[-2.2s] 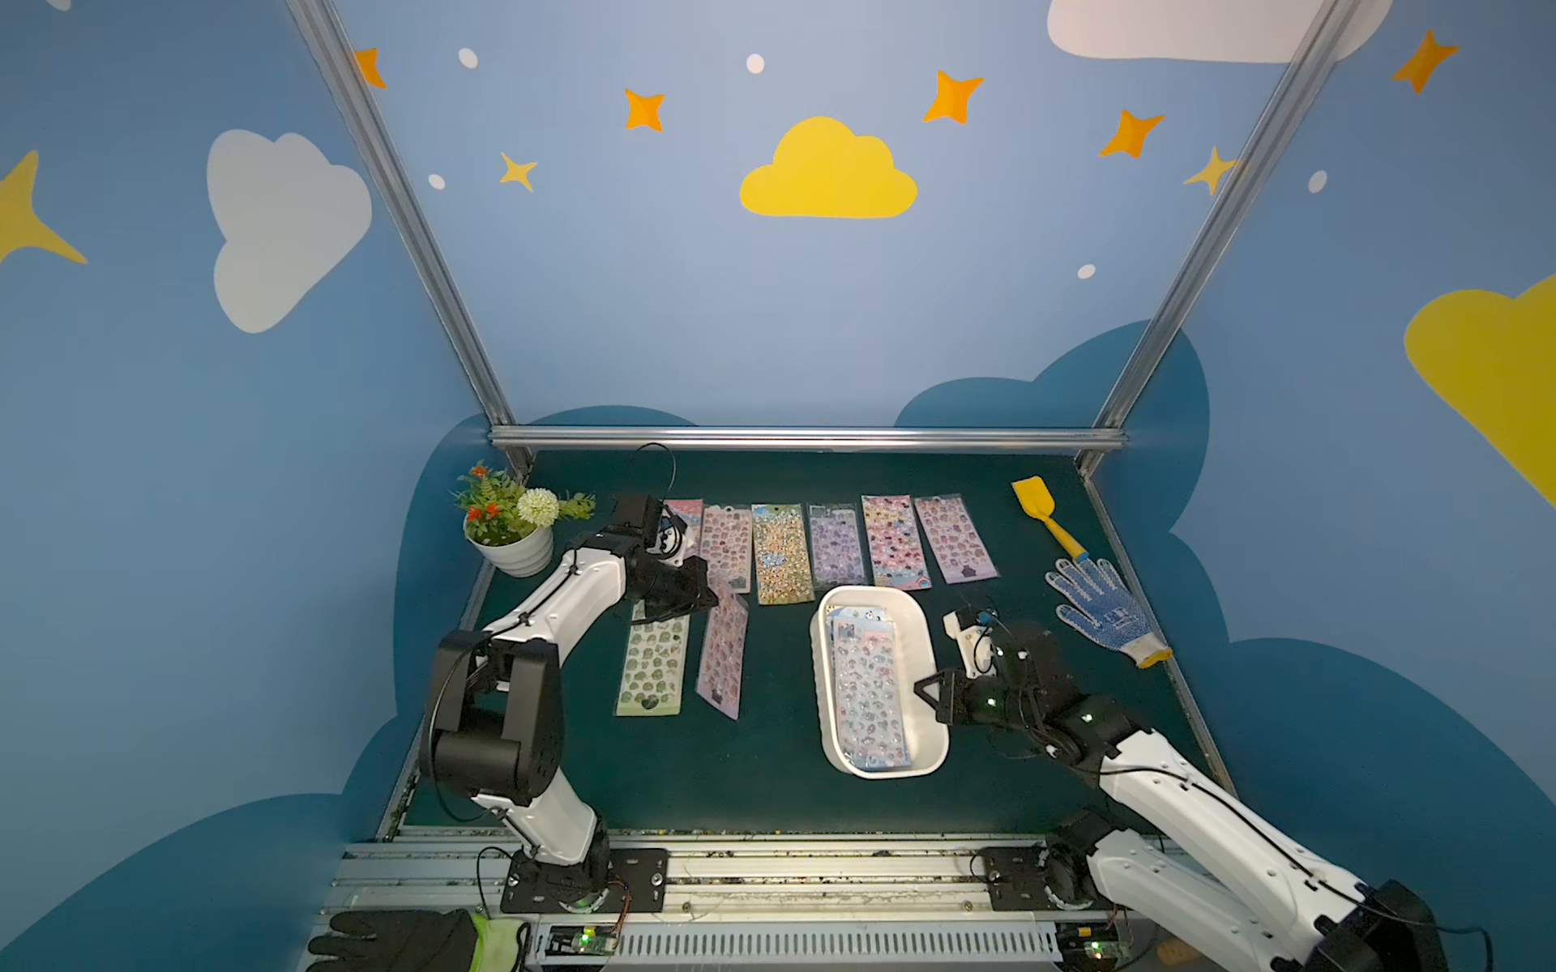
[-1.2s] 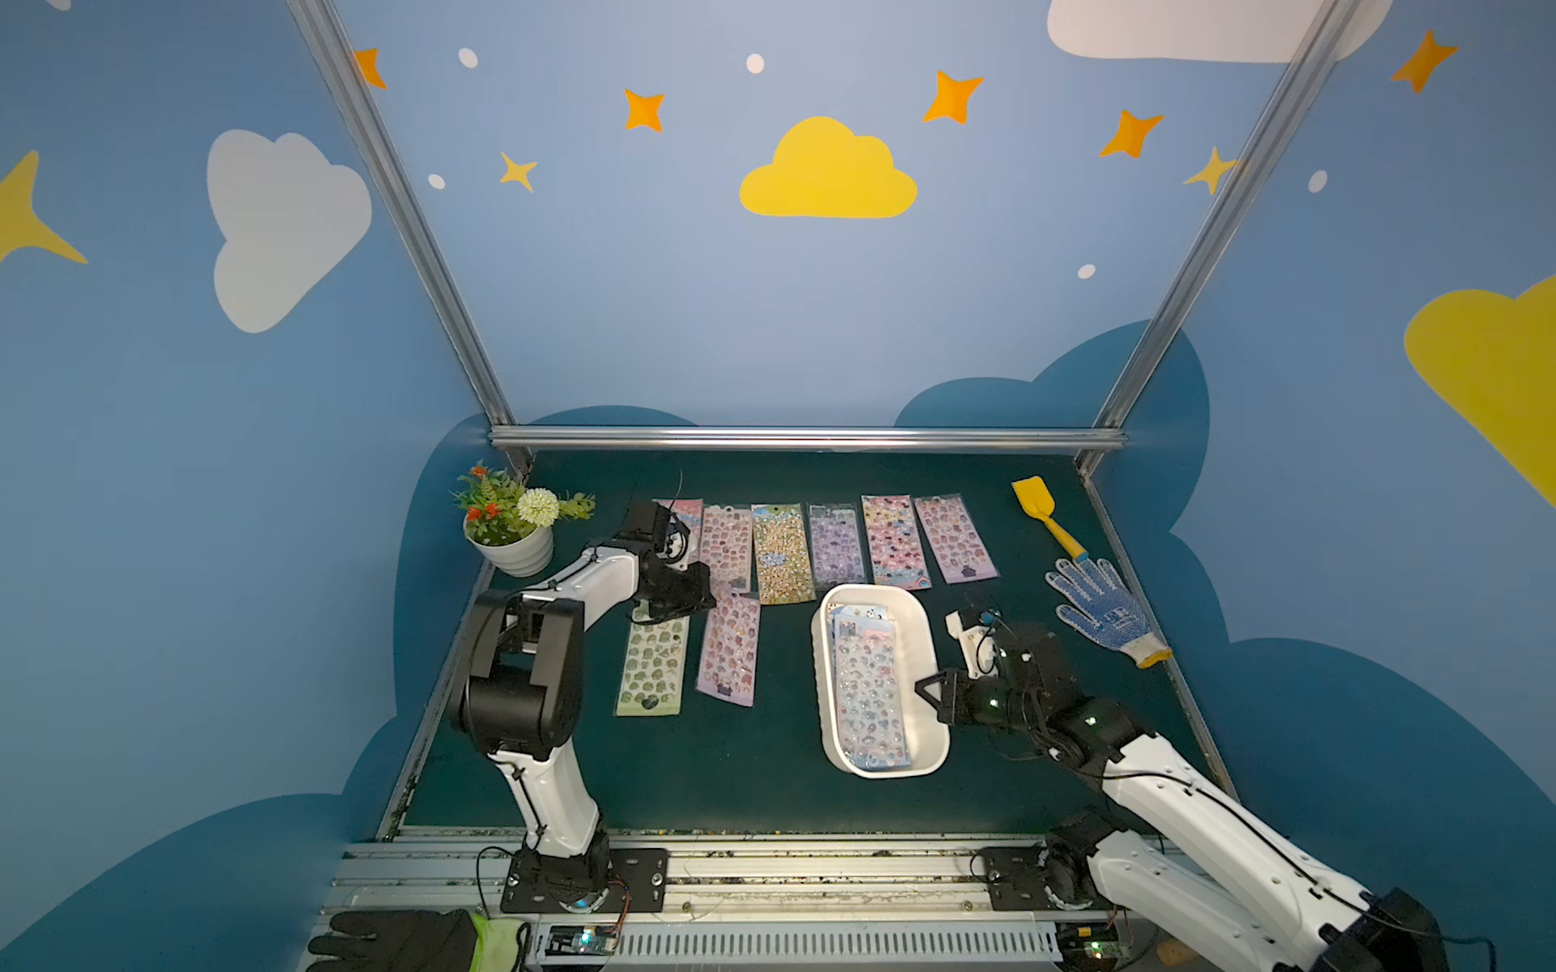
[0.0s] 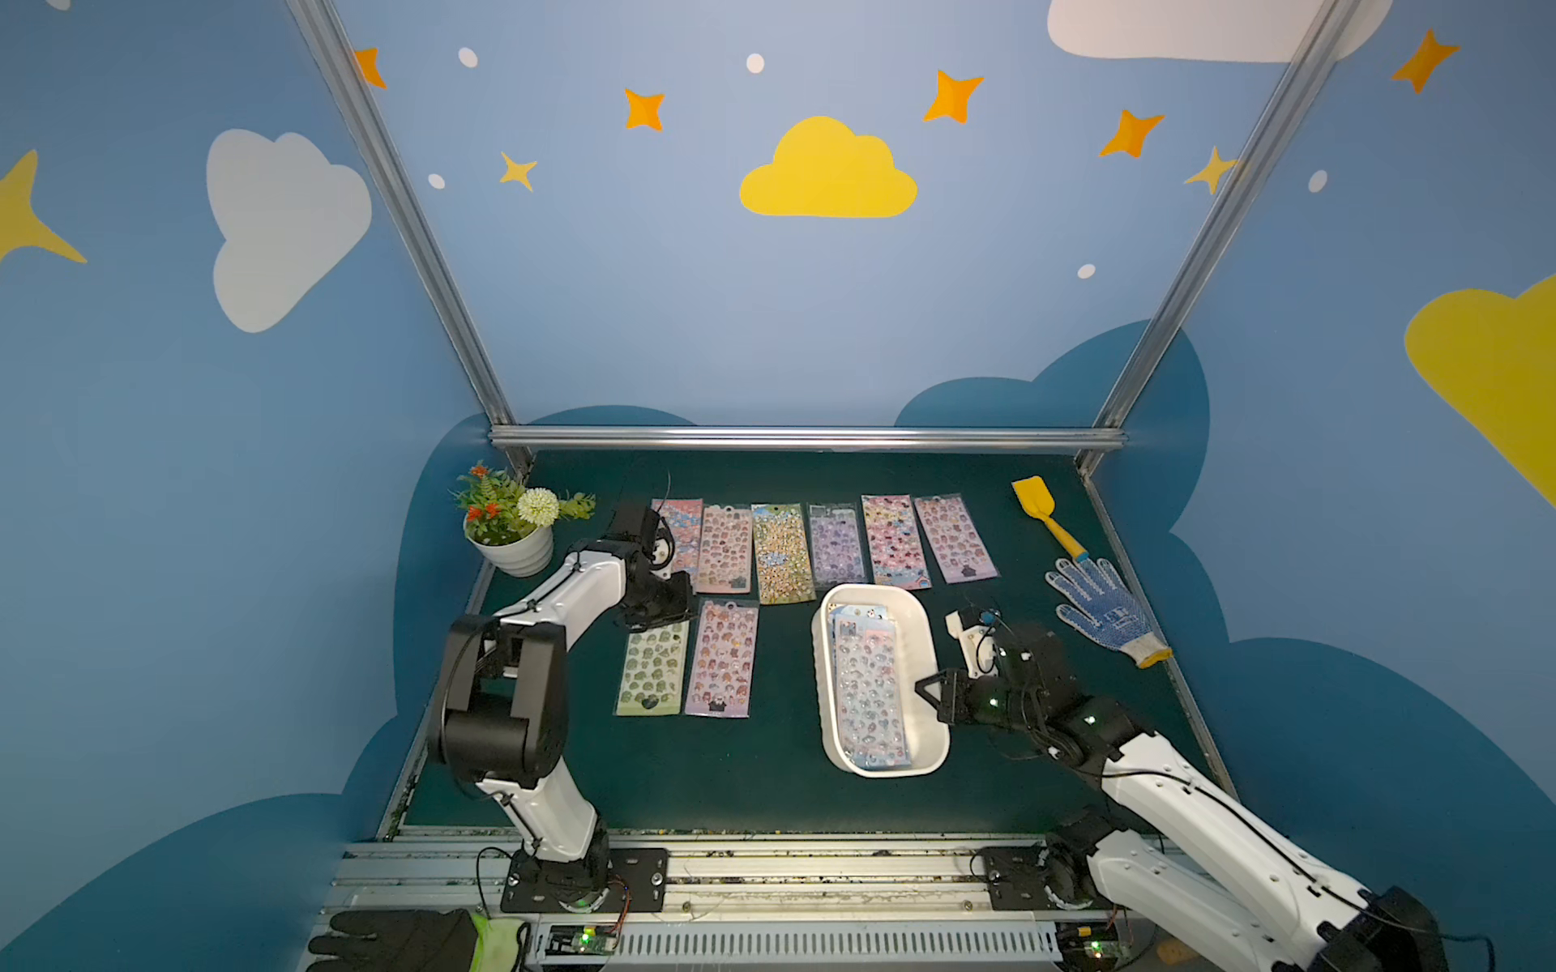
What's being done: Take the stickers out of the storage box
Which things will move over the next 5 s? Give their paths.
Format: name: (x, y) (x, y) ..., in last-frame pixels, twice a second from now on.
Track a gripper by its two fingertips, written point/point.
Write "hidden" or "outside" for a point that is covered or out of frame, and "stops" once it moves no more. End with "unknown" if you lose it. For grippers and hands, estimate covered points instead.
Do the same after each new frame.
white storage box: (880, 680) (879, 669) (846, 638) (793, 606) (772, 606) (761, 613) (758, 614) (753, 606) (740, 577) (711, 584) (692, 589)
pale blue sticker sheet: (868, 688) (869, 676) (840, 643) (792, 614) (771, 615) (758, 620) (755, 621) (751, 613) (740, 585) (707, 591) (688, 596)
robot's left gripper: (680, 614)/(695, 612) (667, 574)/(693, 567) (689, 584)/(728, 581) (691, 592)/(727, 587) (689, 606)/(711, 600) (694, 607)/(705, 604) (701, 607)/(702, 607) (697, 597)/(699, 596) (686, 562)/(688, 562) (647, 565)/(648, 564) (633, 593)/(635, 592)
robot's right gripper: (918, 685)/(918, 685) (920, 686)/(921, 686) (891, 639)/(892, 639) (836, 605)/(837, 605) (806, 601)/(806, 600) (802, 610)/(803, 610) (798, 611)/(799, 611) (786, 607)/(797, 605) (772, 588)/(807, 581) (797, 572)/(835, 561) (734, 583)/(767, 568)

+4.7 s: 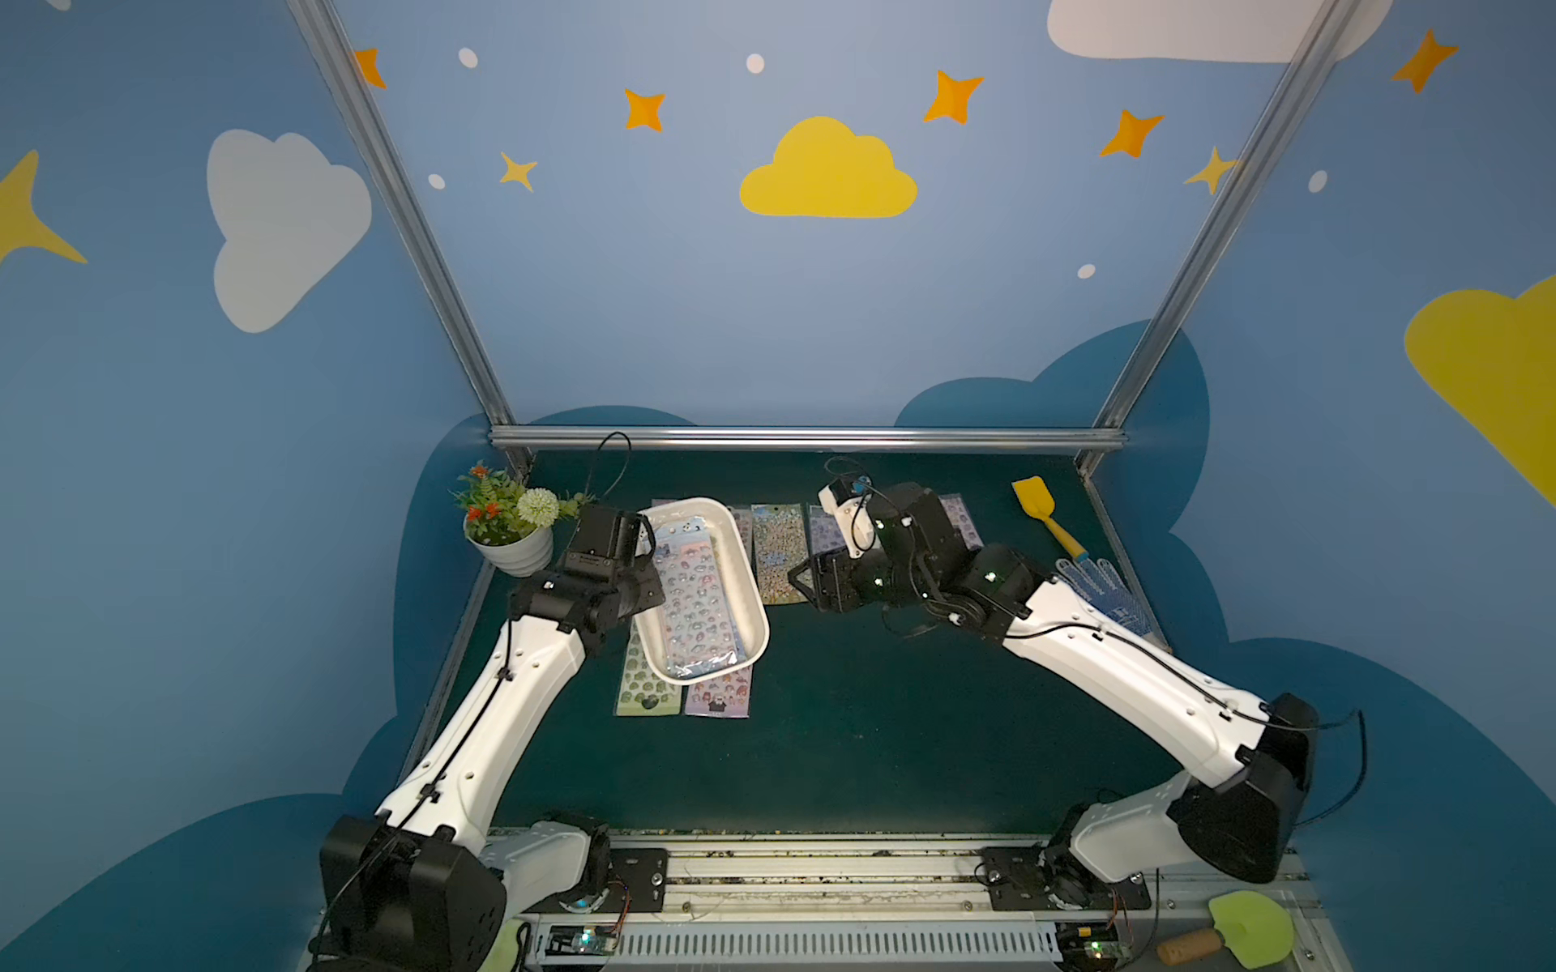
robot's right gripper: (788, 577)/(824, 565) (707, 589)/(737, 575) (678, 585)/(700, 576) (667, 580)/(695, 569) (663, 579)/(698, 564) (660, 588)/(689, 576) (661, 588)/(690, 575) (663, 586)/(696, 573) (662, 591)/(688, 580) (667, 581)/(696, 568) (664, 586)/(698, 570)

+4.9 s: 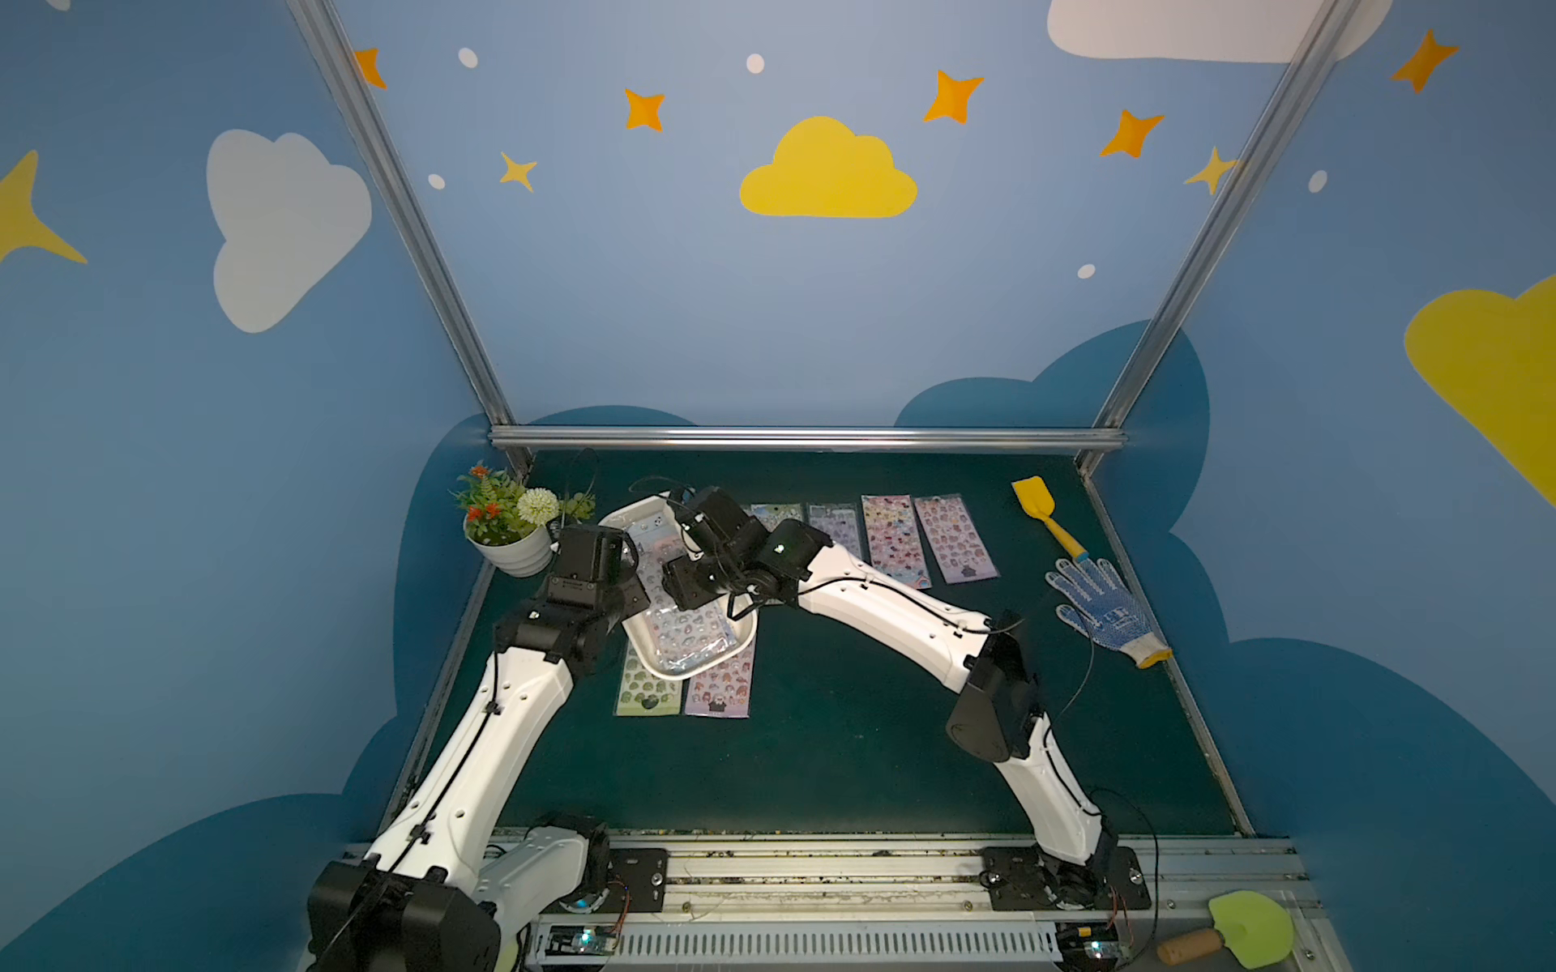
robot's right gripper: (666, 582)/(699, 567) (662, 589)/(691, 576) (667, 588)/(696, 575) (667, 593)/(699, 578) (656, 601)/(693, 584) (658, 598)/(692, 583) (655, 589)/(696, 569) (665, 596)/(693, 582) (666, 590)/(680, 583) (667, 596)/(671, 594) (687, 577)/(687, 577)

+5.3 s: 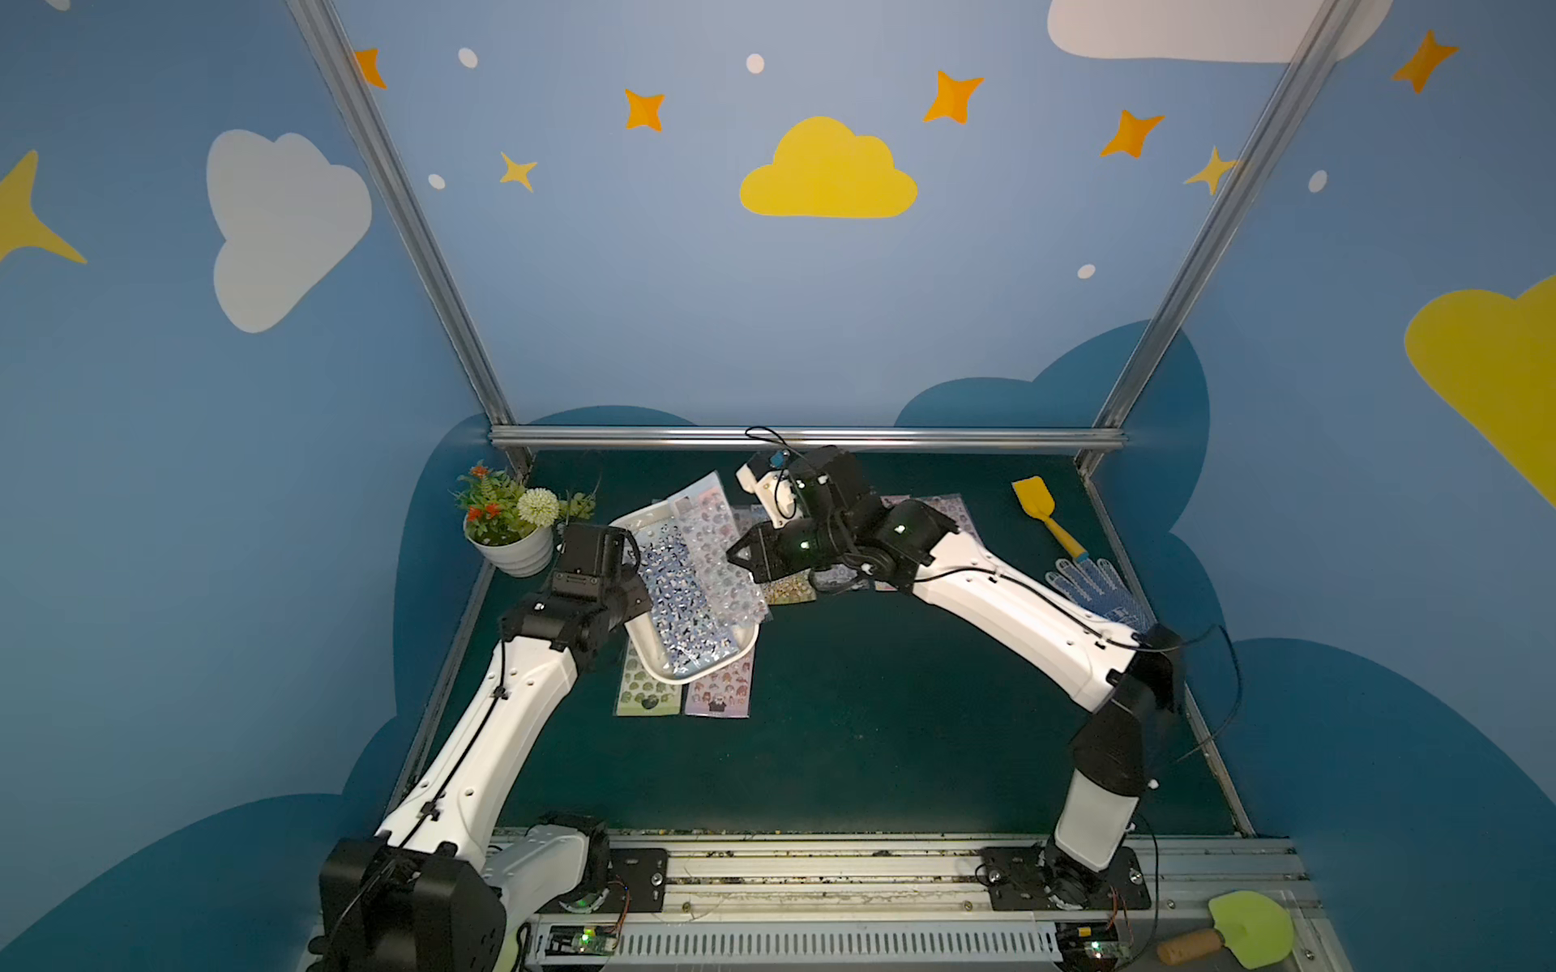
white storage box: (681, 588) (681, 588) (674, 596) (667, 605) (659, 615) (659, 615) (659, 615) (661, 616) (666, 616) stops
pale blue sticker sheet: (698, 561) (838, 565) (846, 595) (822, 632) (797, 668) stops
dark blue patterned sticker sheet: (683, 598) (683, 596) (676, 602) (668, 609) (659, 617) (659, 617) (659, 617) (661, 618) (666, 618) (673, 615) (679, 612)
robot's left gripper: (622, 590)/(623, 590) (623, 588)/(625, 588) (608, 593)/(610, 592) (601, 616)/(602, 615) (598, 615)/(600, 614) (598, 615)/(599, 614) (598, 615)/(599, 614) (598, 615)/(599, 614) (608, 615)/(609, 615) (627, 613)/(628, 612) (630, 626)/(631, 626)
robot's right gripper: (730, 555)/(730, 555) (855, 560)/(855, 560) (871, 619)/(871, 619) (829, 658)/(829, 658) (808, 667)/(808, 667) (797, 665)/(797, 665) (795, 660)/(805, 665) (812, 644)/(829, 651) (847, 618)/(869, 622) (835, 576)/(857, 570) (743, 582)/(754, 577)

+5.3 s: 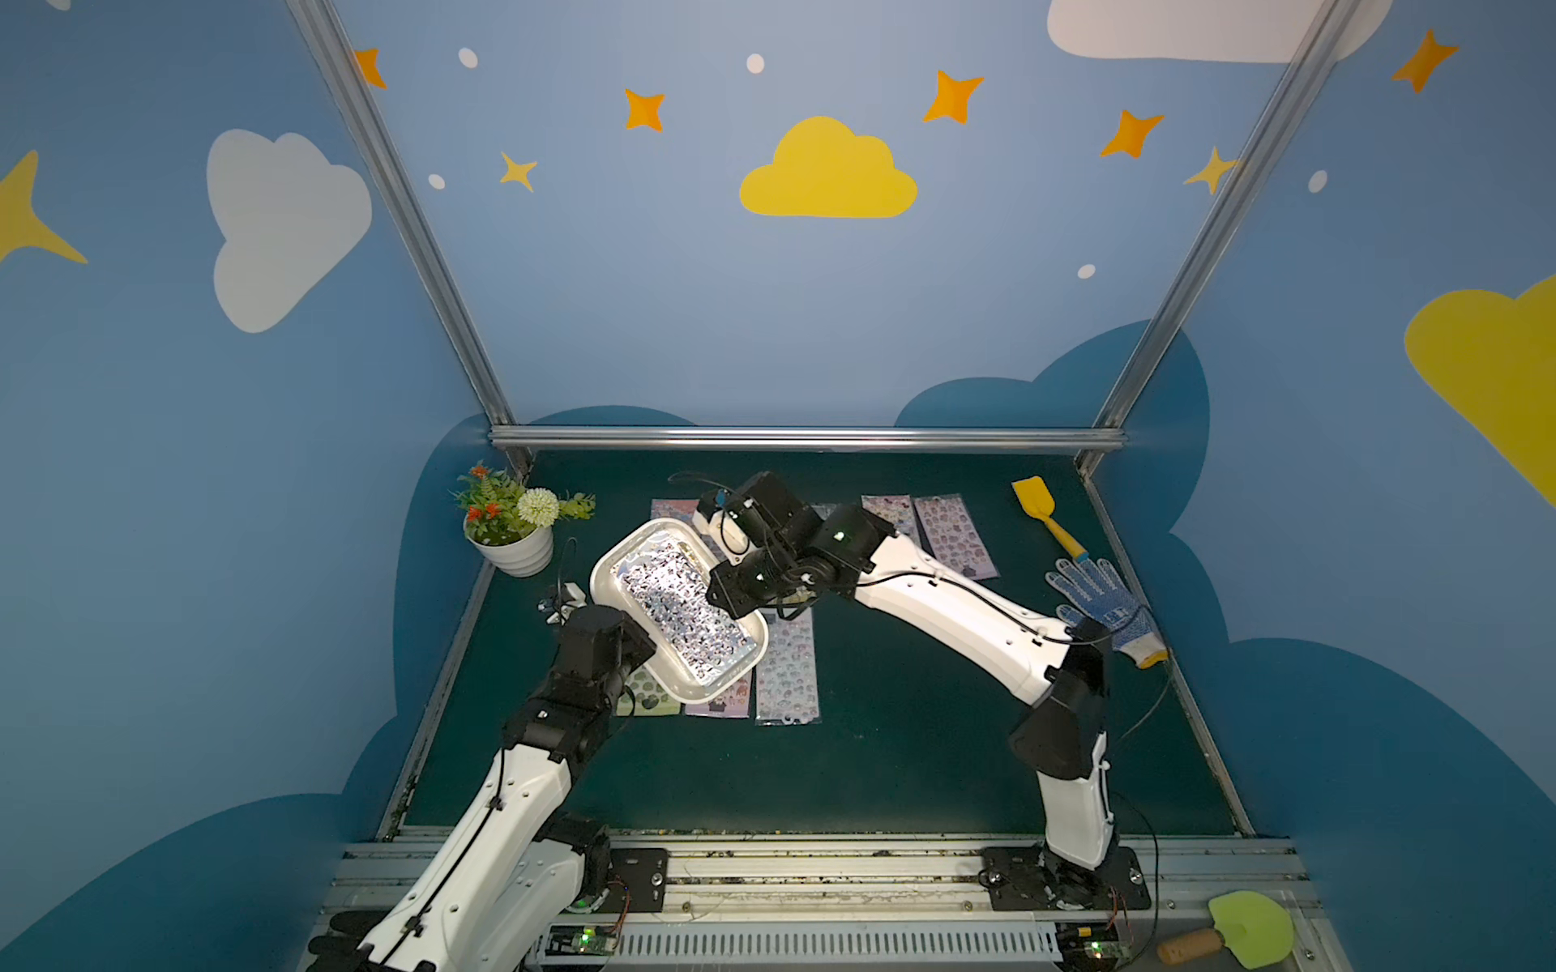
white storage box: (678, 610) (688, 626) (692, 632) (694, 635) (694, 638) (693, 639) (693, 639) (691, 638) (690, 635) (692, 628) (691, 619)
dark blue patterned sticker sheet: (683, 610) (693, 628) (696, 634) (697, 636) (696, 638) (692, 641) (686, 644) (683, 644) (681, 643) (690, 628) (767, 592)
robot's right gripper: (706, 599)/(714, 595) (699, 605)/(714, 597) (695, 612)/(715, 600) (690, 619)/(720, 601) (691, 620)/(717, 604) (690, 625)/(703, 618) (682, 631)/(691, 625) (683, 625)/(686, 624) (680, 625)/(680, 625) (696, 613)/(696, 613) (772, 578)/(772, 578)

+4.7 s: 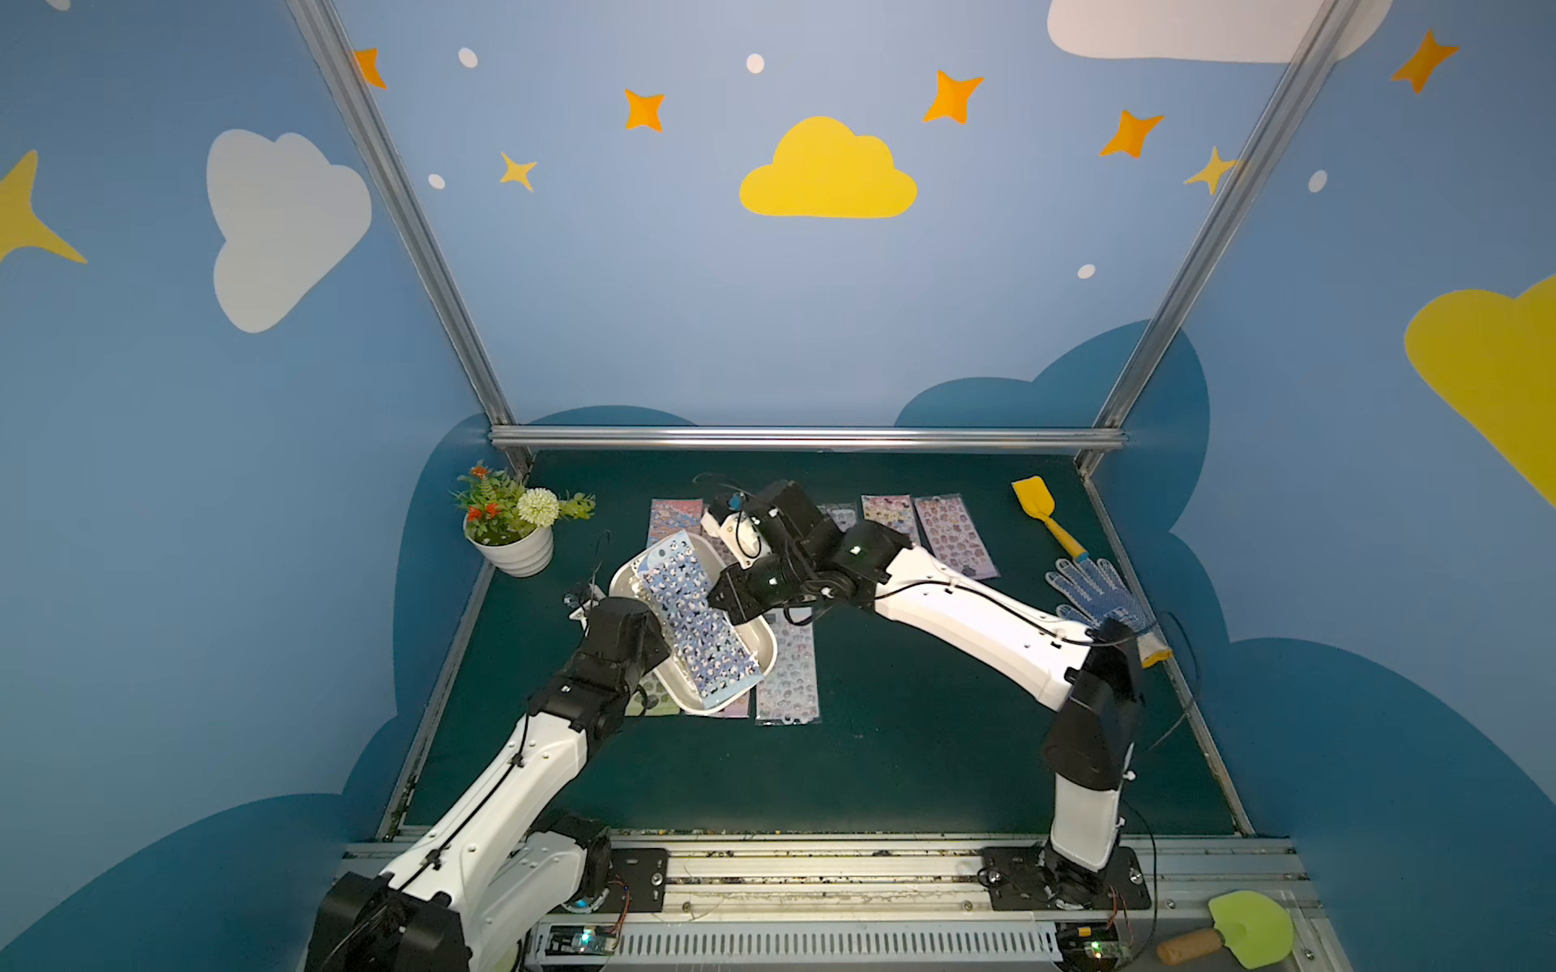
white storage box: (693, 625) (690, 615) (695, 611) (697, 623) (691, 633) (683, 628) (684, 625) (688, 621) (704, 607) (718, 615) (720, 607)
dark blue patterned sticker sheet: (695, 620) (814, 573) (879, 608) (875, 634) (862, 651) stops
yellow-green sticker sheet: (698, 627) (695, 620) (699, 616) (702, 629) (696, 638) (688, 631) (689, 629) (694, 624) (711, 612) (724, 618) (724, 610)
robot's left gripper: (643, 631)/(644, 631) (639, 622)/(641, 621) (637, 606)/(639, 605) (643, 620)/(644, 620) (638, 630)/(639, 630) (631, 626)/(633, 625) (630, 624)/(631, 624) (634, 621)/(635, 621) (656, 610)/(657, 610) (670, 622)/(671, 621) (673, 617)/(674, 616)
robot's right gripper: (711, 599)/(711, 599) (838, 560)/(838, 560) (921, 593)/(921, 593) (894, 620)/(894, 620) (877, 634)/(877, 634) (873, 637)/(873, 637) (870, 635)/(886, 642) (880, 604)/(904, 612) (872, 571)/(899, 567) (802, 588)/(830, 574) (736, 600)/(757, 588)

